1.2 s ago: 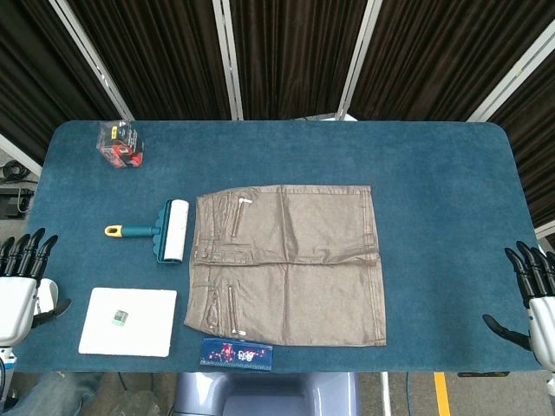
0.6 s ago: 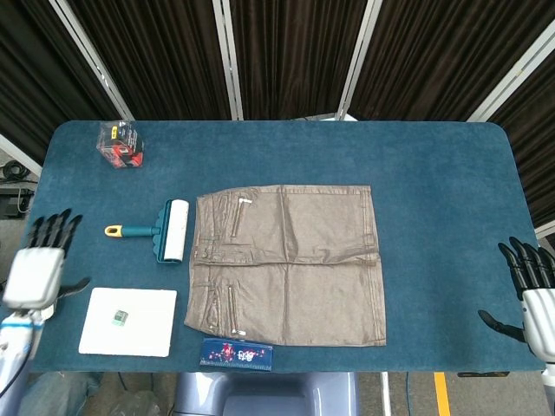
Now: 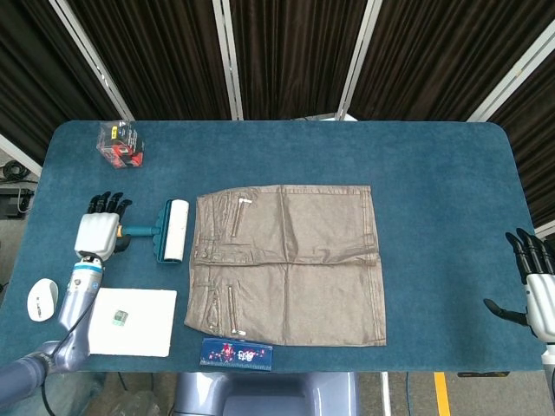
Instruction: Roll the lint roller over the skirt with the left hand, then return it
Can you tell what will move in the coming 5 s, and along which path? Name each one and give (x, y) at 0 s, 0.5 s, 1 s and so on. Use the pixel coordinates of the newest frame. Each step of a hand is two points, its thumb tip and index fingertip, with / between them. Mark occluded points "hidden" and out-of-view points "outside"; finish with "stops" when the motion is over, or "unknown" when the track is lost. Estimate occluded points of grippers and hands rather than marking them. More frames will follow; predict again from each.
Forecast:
teal lint roller: (156, 231) (156, 231) (156, 231) (156, 231) (159, 224) (178, 222) (203, 230) (225, 238) (276, 261) (271, 258) (204, 233)
left robot hand: (128, 237)/(131, 201) (140, 237)/(143, 210) (147, 237)/(152, 215) (150, 235)/(153, 219) (153, 228)/(156, 214) (172, 227)/(178, 210) (198, 234)/(207, 215) (222, 243)/(232, 224) (275, 265)/(284, 248) (270, 263)/(280, 245) (204, 238)/(212, 219)
right robot hand: (484, 300)/(506, 233) (485, 299)/(509, 232) (487, 299)/(511, 232) (487, 298)/(511, 232) (486, 298)/(510, 232) (487, 296)/(512, 230) (492, 295)/(519, 229) (498, 293)/(528, 227) (506, 293)/(542, 226) (508, 294)/(544, 227) (502, 294)/(535, 228)

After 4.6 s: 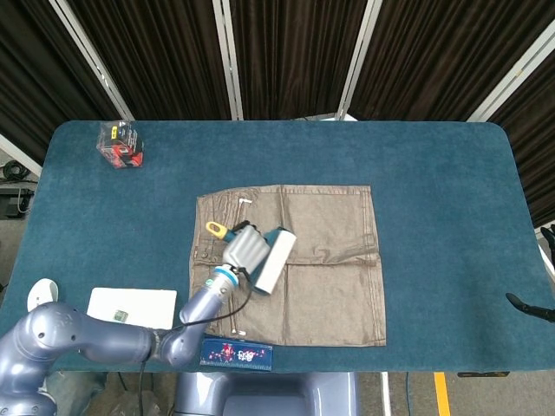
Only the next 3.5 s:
teal lint roller: (258, 253) (191, 228) (227, 238) (259, 252) (241, 245) (193, 232) (158, 228) (150, 230)
left robot hand: (258, 257)/(268, 239) (191, 233)/(199, 214) (226, 244)/(235, 225) (257, 257)/(267, 240) (241, 251)/(251, 234) (192, 237)/(201, 219) (157, 231)/(163, 205) (151, 229)/(153, 192)
right robot hand: (506, 294)/(541, 228) (500, 295)/(533, 228) (503, 293)/(536, 227) (507, 293)/(542, 226) (507, 294)/(543, 227) (502, 296)/(535, 229) (494, 298)/(524, 230) (490, 299)/(518, 231)

